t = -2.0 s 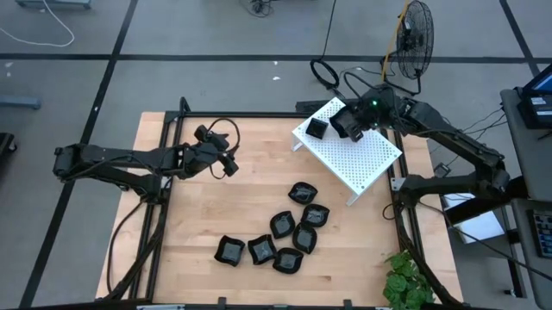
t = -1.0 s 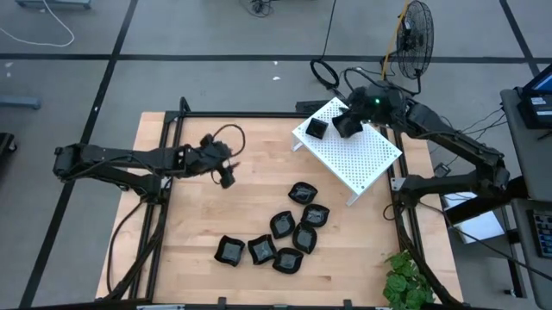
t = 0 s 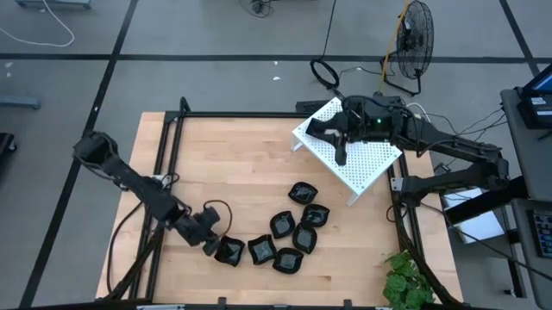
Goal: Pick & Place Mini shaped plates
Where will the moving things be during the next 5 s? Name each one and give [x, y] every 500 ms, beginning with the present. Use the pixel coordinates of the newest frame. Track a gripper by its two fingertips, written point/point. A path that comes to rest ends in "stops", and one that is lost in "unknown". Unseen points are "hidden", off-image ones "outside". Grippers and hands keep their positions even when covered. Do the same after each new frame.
black square mini plate: [229, 251] [227, 251] [227, 246] [234, 225] [249, 182] [261, 144] [260, 140] [263, 145] [268, 145] [278, 140] [296, 133]
robot's left gripper: [217, 239]/[223, 247] [221, 237]/[227, 245] [222, 237]/[224, 238] [232, 216]/[232, 217] [254, 176]/[254, 177] [256, 126]/[257, 127] [255, 128]/[255, 128] [259, 133]/[259, 134] [262, 138]/[263, 139] [261, 133]/[268, 145] [211, 123]/[224, 134]
robot's right gripper: [312, 132]/[313, 126] [311, 139]/[311, 133] [311, 141]/[311, 134] [311, 141]/[311, 134] [307, 138]/[308, 132] [277, 148]/[280, 137] [267, 148]/[269, 138] [269, 145]/[271, 135] [270, 141]/[270, 141] [270, 142]/[270, 142] [318, 104]/[318, 104]

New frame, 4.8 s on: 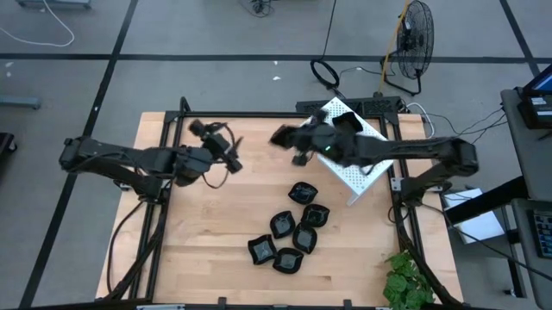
black square mini plate: [284, 137] [315, 127] [346, 118] [345, 120] [346, 124] stops
robot's left gripper: [229, 122]/[242, 136] [202, 130]/[214, 138] [203, 135]/[215, 144] [208, 135]/[220, 144] [209, 135]/[220, 145] [209, 135]/[220, 145] [211, 137]/[222, 147] [211, 138]/[222, 148] [244, 175]/[247, 187] [249, 217]/[248, 229] [252, 230]/[253, 243]
robot's right gripper: [291, 124]/[291, 124] [342, 101]/[342, 101] [353, 108]/[353, 108] [350, 110]/[350, 110] [350, 107]/[353, 104] [347, 104]/[353, 98] [347, 103]/[352, 97] [335, 104]/[340, 97] [315, 133]/[315, 125] [314, 169]/[311, 160] [315, 175]/[311, 166]

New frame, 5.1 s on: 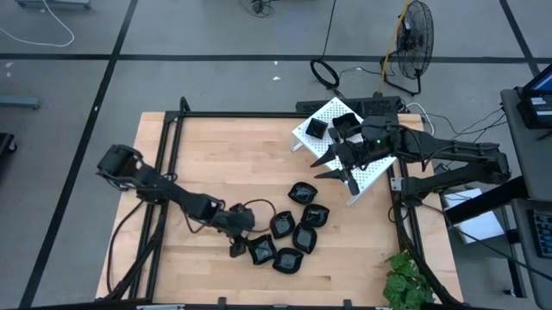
black square mini plate: [262, 249] [262, 249] [261, 244] [256, 191] [253, 143] [255, 144] [260, 142] [279, 133] [306, 126] [347, 119] [346, 123]
robot's left gripper: [253, 231]/[254, 244] [258, 232]/[258, 244] [259, 234]/[259, 234] [251, 190]/[251, 190] [247, 137]/[247, 137] [251, 137]/[251, 137] [253, 140]/[253, 140] [249, 135]/[257, 150] [218, 132]/[230, 148] [216, 138]/[228, 152] [222, 139]/[233, 154]
robot's right gripper: [314, 175]/[311, 166] [314, 174]/[311, 165] [313, 176]/[310, 167] [310, 169]/[309, 160] [279, 152]/[281, 143] [265, 147]/[268, 140] [268, 140]/[268, 139] [270, 139]/[270, 139] [325, 104]/[325, 104] [355, 109]/[355, 109] [354, 113]/[355, 112]

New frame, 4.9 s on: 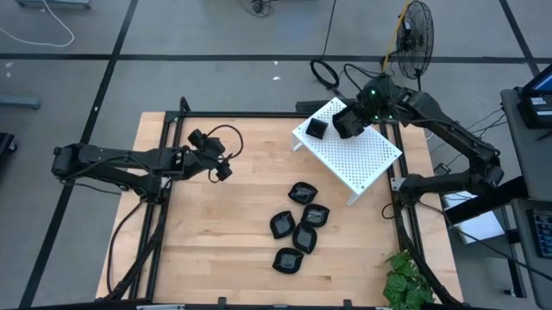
black leaf-shaped mini plate: [282, 224] [282, 224] [282, 224] [282, 224] [282, 225] [281, 225] [270, 185] [264, 159] stops
robot's left gripper: [221, 138]/[232, 153] [221, 141]/[232, 156] [263, 183]/[267, 199] [281, 207]/[286, 223] [275, 211]/[282, 225] [276, 219]/[277, 222] [268, 196]/[268, 197] [264, 150]/[264, 150] [265, 149]/[266, 150] [265, 149]/[266, 149] [266, 152]/[267, 154]
robot's right gripper: [354, 113]/[355, 112] [345, 104]/[350, 100] [332, 150]/[330, 141] [340, 184]/[336, 176] [336, 190]/[332, 182] [329, 196]/[325, 189] [318, 190]/[316, 183] [287, 165]/[292, 152] [278, 163]/[281, 151] [279, 154]/[280, 150] [279, 152]/[280, 152]

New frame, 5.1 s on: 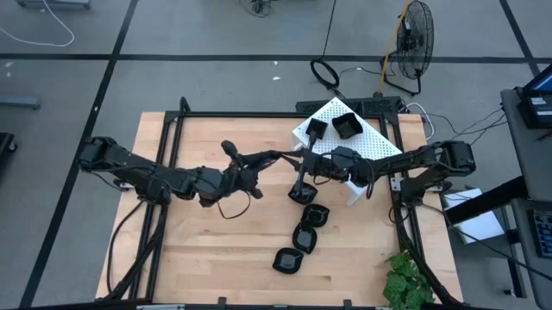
black leaf-shaped mini plate: [268, 158] [279, 166] [326, 164] [356, 164] stops
black leaf-shaped mini plate: [303, 193] [303, 193] [303, 193] [303, 193] [303, 193] [303, 193] [301, 194] [297, 197] [294, 199] [293, 200] [293, 192]
robot's left gripper: [267, 151]/[268, 153] [241, 135]/[256, 147] [244, 155]/[254, 167] [253, 172]/[257, 182] [255, 171]/[259, 180] [267, 172]/[270, 181] [290, 181]/[292, 189] [291, 185]/[293, 193] [292, 188]/[293, 196] [292, 190]/[293, 193] [291, 183]/[292, 184]
robot's right gripper: [279, 152]/[279, 152] [287, 155]/[287, 155] [344, 145]/[344, 145] [364, 155]/[364, 155] [361, 159]/[361, 158] [352, 159]/[355, 152] [335, 150]/[337, 142] [331, 147]/[333, 139] stops

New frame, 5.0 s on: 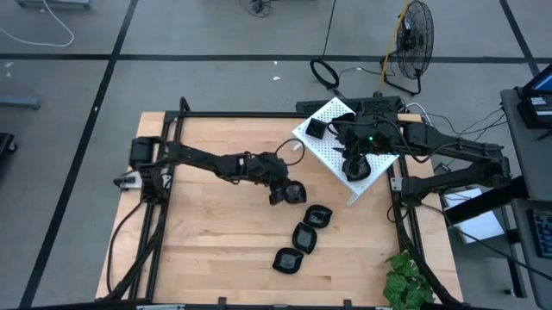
black leaf-shaped mini plate: [293, 192] [284, 160] [284, 164] [285, 167] [285, 169] [285, 168] [296, 172] [348, 171] [356, 170] stops
robot's left gripper: [291, 183]/[292, 184] [277, 151]/[278, 152] [280, 157]/[280, 157] [279, 158]/[279, 159] [281, 163]/[281, 163] [284, 164]/[285, 166] [270, 163]/[271, 165] [238, 155]/[240, 158] stops
robot's right gripper: [331, 147]/[333, 139] [312, 154]/[313, 146] [291, 171]/[292, 162] [292, 167]/[293, 158] [292, 166]/[293, 159] [292, 163]/[292, 162] [301, 161]/[301, 161] [347, 158]/[347, 158] [355, 165]/[355, 165] [350, 157]/[350, 157] [353, 159]/[353, 157]

